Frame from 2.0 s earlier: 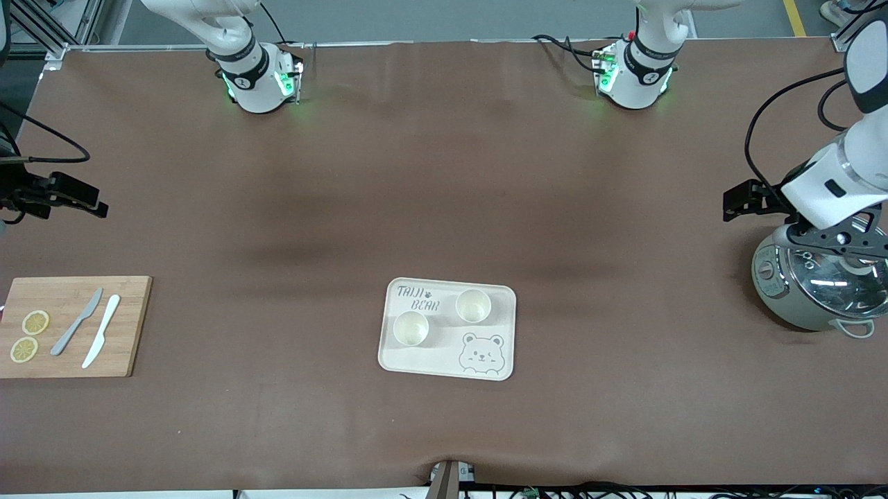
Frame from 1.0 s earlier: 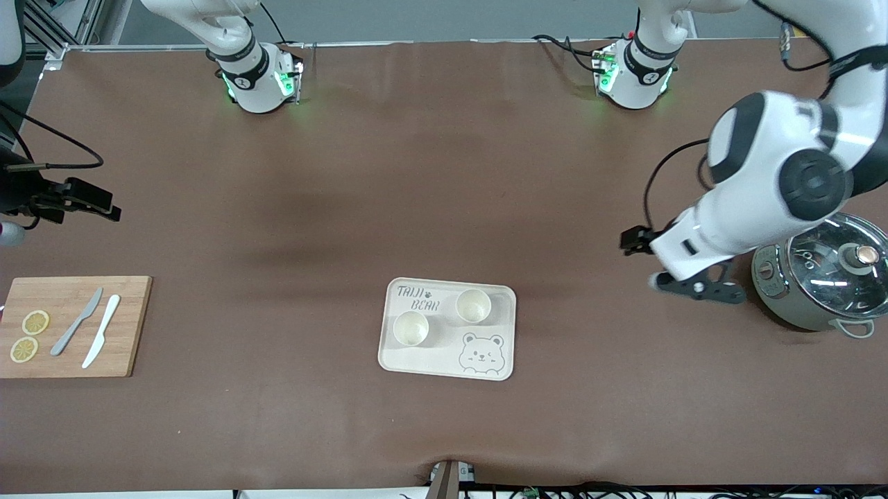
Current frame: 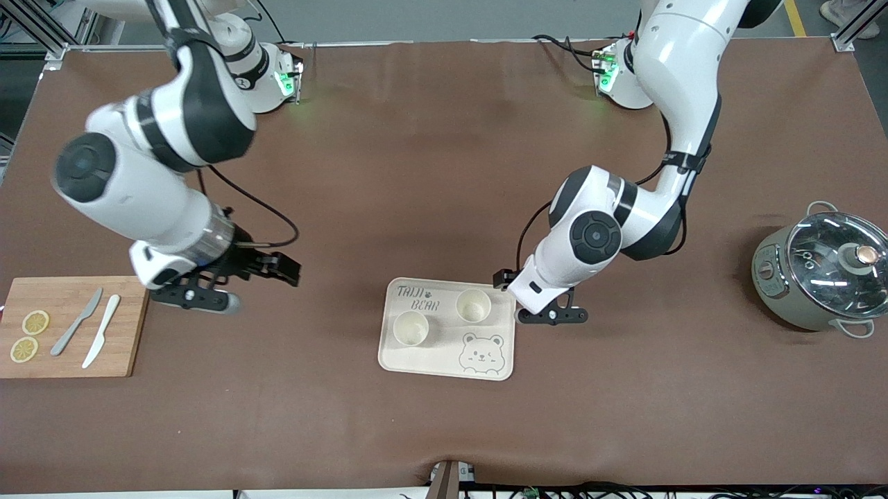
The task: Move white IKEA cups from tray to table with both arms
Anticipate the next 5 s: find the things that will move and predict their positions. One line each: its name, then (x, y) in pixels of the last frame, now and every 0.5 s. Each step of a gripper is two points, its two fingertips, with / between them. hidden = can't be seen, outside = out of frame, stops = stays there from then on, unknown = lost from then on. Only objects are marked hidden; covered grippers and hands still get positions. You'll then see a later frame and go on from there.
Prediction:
white cup: (473, 305) (473, 305) (473, 305) (473, 305) (473, 305) (473, 305) (473, 305) (473, 305) (474, 302) (519, 296) (571, 291)
robot's left gripper: (503, 287)/(543, 287) (492, 296)/(530, 298) (484, 296)/(522, 299) (478, 299)/(516, 303) (475, 304)/(511, 307) (472, 306)/(508, 310) (468, 304)/(504, 308) (476, 306)/(493, 307) (483, 305)/(485, 306) (530, 302)/(532, 302) (580, 298)/(582, 298)
robot's right gripper: (251, 275)/(295, 281) (303, 295)/(345, 302) (336, 315)/(376, 322) (345, 328)/(384, 335) (360, 328)/(398, 335) (367, 330)/(403, 336) (374, 325)/(411, 331) (375, 324)/(411, 330) (379, 325)/(415, 331) (384, 327)/(412, 332) (400, 329)/(402, 329)

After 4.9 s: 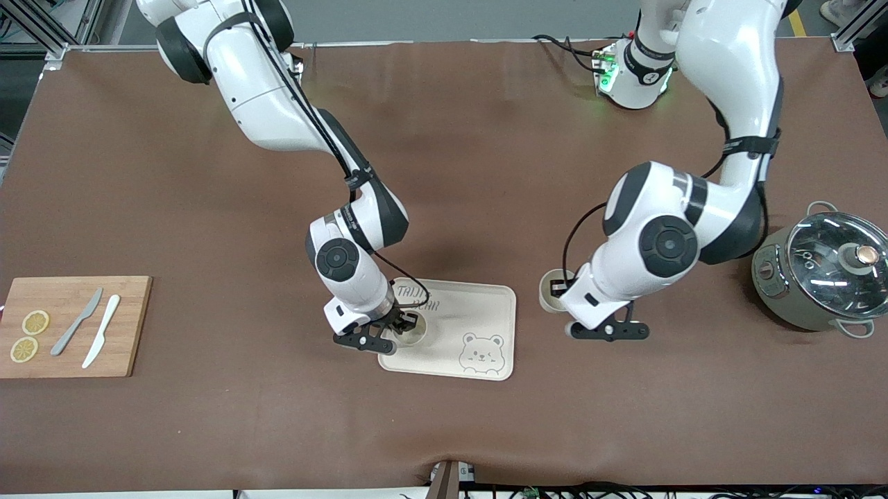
white cup: (409, 327) (398, 324) (387, 321) (290, 327) (222, 326) (215, 325) (222, 327) (227, 327) stops
white cup: (558, 291) (604, 291) (651, 291) (680, 269) (683, 255) (672, 247) (660, 249) (648, 257) (641, 261) (636, 264) (632, 266)
robot's left gripper: (569, 297)/(570, 298) (623, 300)/(625, 300) (663, 297)/(664, 297) (689, 278)/(691, 278) (701, 262)/(702, 262) (683, 253)/(684, 253) (665, 257)/(667, 257) (657, 262)/(658, 262) (648, 267)/(650, 267) (644, 270)/(645, 270) (641, 272)/(642, 272)
robot's right gripper: (395, 329)/(403, 331) (402, 330)/(405, 330) (379, 319)/(380, 319) (276, 333)/(278, 333) (200, 327)/(202, 327) (201, 332)/(202, 332) (209, 335)/(211, 334) (216, 335)/(218, 334) (217, 335)/(222, 333) (198, 342)/(230, 331) (130, 303)/(172, 288)

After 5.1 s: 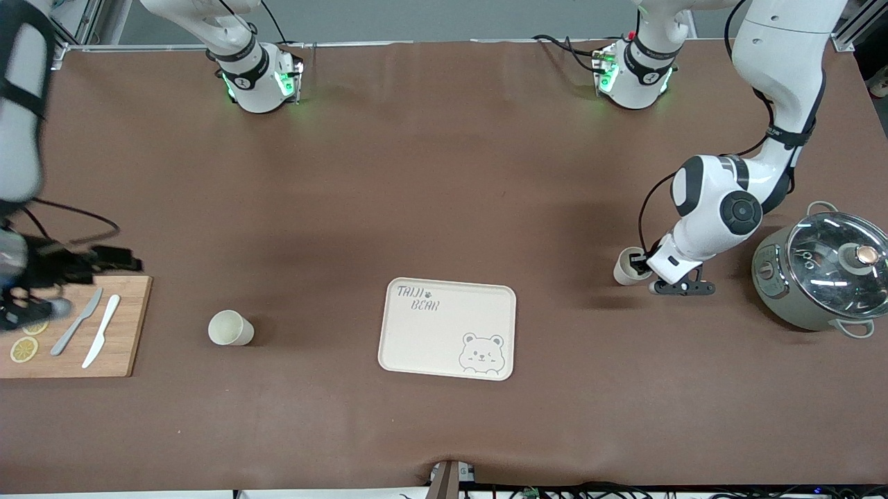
robot's left gripper: (639, 272)/(641, 272) (623, 272)/(633, 273) (613, 271)/(648, 273) (621, 266)/(658, 268) (638, 267)/(679, 269) (660, 268)/(706, 268) (688, 262)/(739, 262) (696, 253)/(749, 255) (713, 220)/(771, 225) (715, 214)/(774, 220) (718, 215)/(778, 220)
robot's right gripper: (94, 278)/(139, 265) (26, 199)/(77, 191) (47, 197)/(99, 192) (47, 199)/(102, 193) (24, 198)/(80, 194) (11, 197)/(68, 195) outside/(52, 193) outside/(52, 192) stops

